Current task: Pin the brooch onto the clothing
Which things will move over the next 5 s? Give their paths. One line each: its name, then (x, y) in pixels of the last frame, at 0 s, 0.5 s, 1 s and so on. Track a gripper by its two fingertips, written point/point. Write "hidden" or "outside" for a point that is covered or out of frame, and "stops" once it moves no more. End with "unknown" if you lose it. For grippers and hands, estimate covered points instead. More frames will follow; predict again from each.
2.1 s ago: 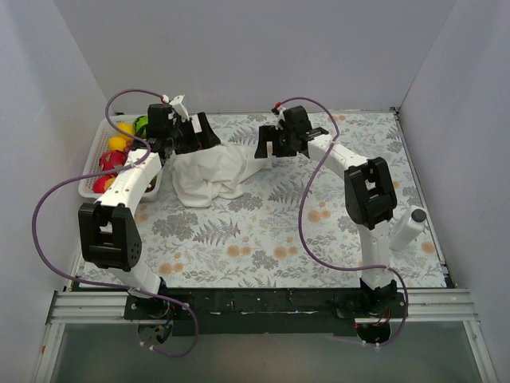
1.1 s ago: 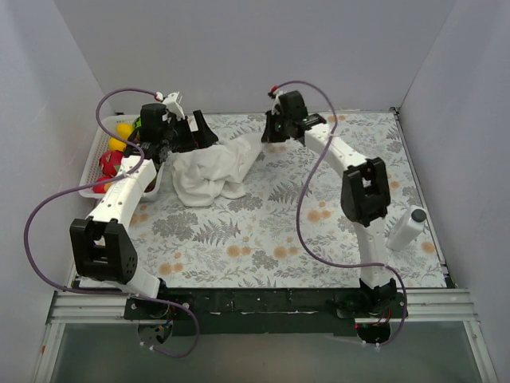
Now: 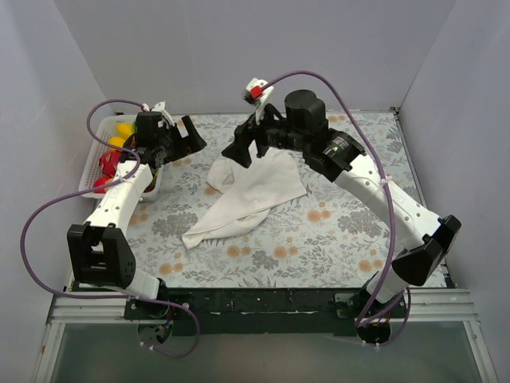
white T-shirt with daisy print: (249, 190) (249, 190) (249, 190) (249, 190) (250, 185) (252, 183) (254, 184) (254, 184) (254, 184) (259, 170) (263, 114)
robot's left gripper: (182, 153)/(205, 143) (187, 201)/(210, 188) (186, 207)/(209, 193) (186, 207)/(209, 194) (183, 212)/(207, 198) (189, 231)/(212, 217) (203, 254)/(224, 241) (207, 261)/(218, 252) (216, 256)/(219, 254) (224, 165)/(225, 164) (179, 51)/(181, 50)
robot's right gripper: (223, 151)/(239, 130) (278, 183)/(297, 180) (288, 196)/(308, 192) (293, 194)/(311, 191) (293, 188)/(293, 188) (309, 146)/(309, 146) (307, 150)/(307, 150) (307, 155)/(307, 155) (307, 159)/(307, 159) (307, 129)/(307, 129) (347, 55)/(347, 55)

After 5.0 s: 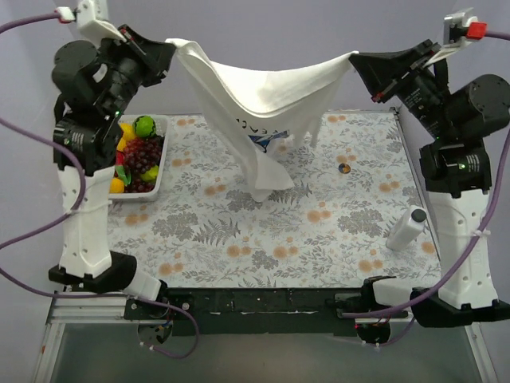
white T-shirt with daisy print: (263, 110) (259, 100) (255, 90) (252, 87) (251, 119) (248, 168) (249, 88) (258, 111) (252, 160) (252, 123) (255, 90)
robot's left gripper: (170, 44)/(171, 44) (147, 38)/(149, 38) (167, 51)/(168, 50) (136, 3)/(137, 2) (118, 10)/(119, 9) (163, 42)/(164, 41) (138, 12)/(139, 11) (114, 15)/(116, 15) (135, 26)/(136, 26) (168, 40)/(169, 39) outside
robot's right gripper: (353, 53)/(353, 53) (372, 50)/(372, 50) (331, 43)/(331, 43) (370, 16)/(370, 16) (381, 40)/(381, 40) (339, 48)/(339, 48) (350, 28)/(350, 28) (399, 39)/(399, 39) (388, 50)/(388, 50) (333, 40)/(333, 40) outside

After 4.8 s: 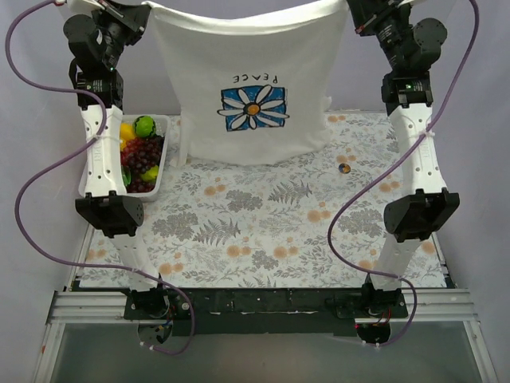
white T-shirt with daisy print: (252, 85) (260, 100) (261, 139) (261, 163) (262, 175) (264, 185) (264, 190) (264, 194) (263, 197) stops
robot's left gripper: (147, 6)/(148, 5) (153, 46)/(154, 45) (178, 155)/(179, 154) (182, 193)/(183, 192) (189, 223)/(190, 223) (190, 244)/(191, 243) (187, 253)/(188, 252) (185, 255)/(186, 254) (183, 261)/(184, 260) (173, 270)/(195, 248) (178, 245)/(200, 224)
robot's right gripper: outside (357, 47)/(357, 47) (339, 169)/(339, 169) (338, 207)/(338, 207) (340, 227)/(340, 227) (341, 243)/(341, 243) (345, 253)/(345, 253) (346, 260)/(346, 260) (344, 261)/(344, 261) (330, 257)/(354, 266) (328, 243)/(351, 252)

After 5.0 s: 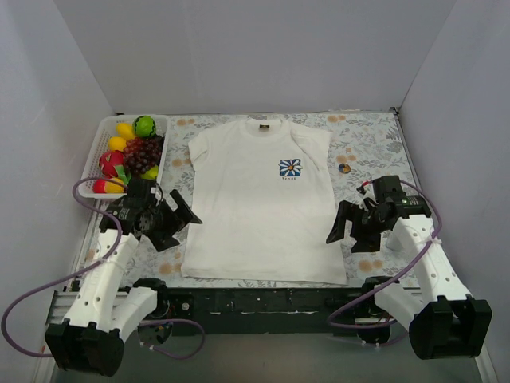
small round brooch: (344, 168) hidden (344, 168) (344, 168) (344, 168) (344, 168) (344, 168) (344, 168) (347, 183) (347, 187) (345, 194)
robot's left gripper: (179, 241)/(201, 220) (204, 178)/(224, 160) (248, 157)/(271, 146) (241, 181)/(263, 170) (236, 190)/(259, 179) (237, 193)/(260, 182) (238, 193)/(261, 182) (237, 193)/(260, 183) (235, 192)/(258, 182) (251, 175)/(273, 165) (293, 187)/(315, 181)
robot's right gripper: (327, 241)/(350, 250) (324, 213)/(345, 222) (327, 178)/(349, 185) (331, 171)/(353, 177) (336, 170)/(355, 175) (340, 166)/(354, 171) (339, 164)/(353, 169) (336, 165)/(350, 167) (341, 168)/(348, 169) (339, 179)/(348, 181) (340, 187)/(349, 189)

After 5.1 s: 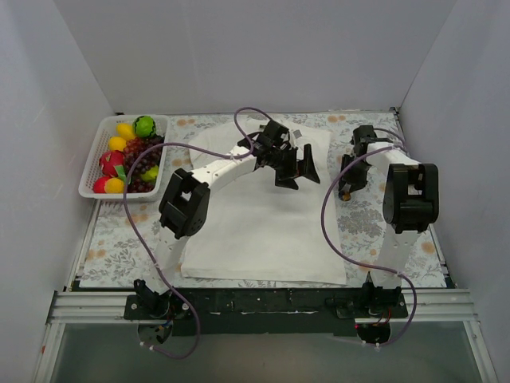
small round brooch: (345, 195) (345, 197) (345, 197) (345, 197) (344, 197) (343, 198) (343, 195) (346, 172) (312, 183) (279, 194) (255, 202)
robot's left gripper: (298, 188)/(319, 181) (323, 193)/(340, 187) (332, 203)/(345, 198) (334, 201)/(342, 197) (335, 199)/(342, 196) (338, 198)/(342, 196) (340, 198)/(341, 197) (344, 168)/(345, 168) (260, 179)/(261, 179) (247, 201)/(248, 202) (253, 203)/(253, 203)
robot's right gripper: (340, 189)/(349, 191) (350, 172)/(361, 175) (351, 184)/(360, 188) (348, 188)/(354, 191) (346, 192)/(350, 194) (343, 193)/(347, 194) (346, 180)/(351, 182) (343, 142)/(363, 145) (292, 162)/(305, 155) (263, 205)/(268, 195) (261, 203)/(264, 194)

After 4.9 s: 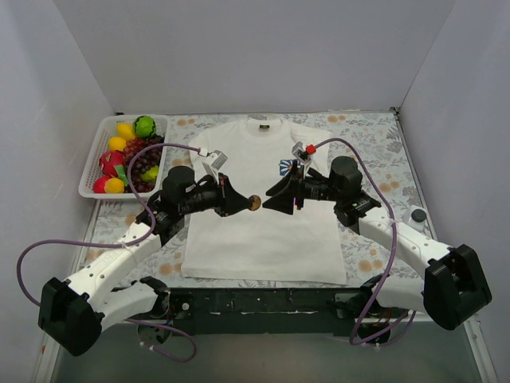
small round brooch: (254, 203) (256, 201) (258, 201) (258, 201) (261, 190) (260, 183) (256, 190) stops
robot's left gripper: (252, 203)/(253, 203) (254, 201)/(255, 201) (256, 201)/(256, 201) (254, 200)/(256, 201) (242, 172)/(262, 176) (241, 176)/(261, 172) (237, 174)/(253, 169) (233, 173)/(249, 170) (243, 179)/(248, 178) (244, 190)/(249, 189) (247, 191)/(248, 190)
robot's right gripper: (262, 203)/(265, 193) (260, 203)/(262, 194) (258, 205)/(258, 200) (257, 200)/(257, 200) (266, 185)/(266, 185) (266, 183)/(266, 183) (259, 187)/(259, 187) (250, 191)/(250, 191) stops

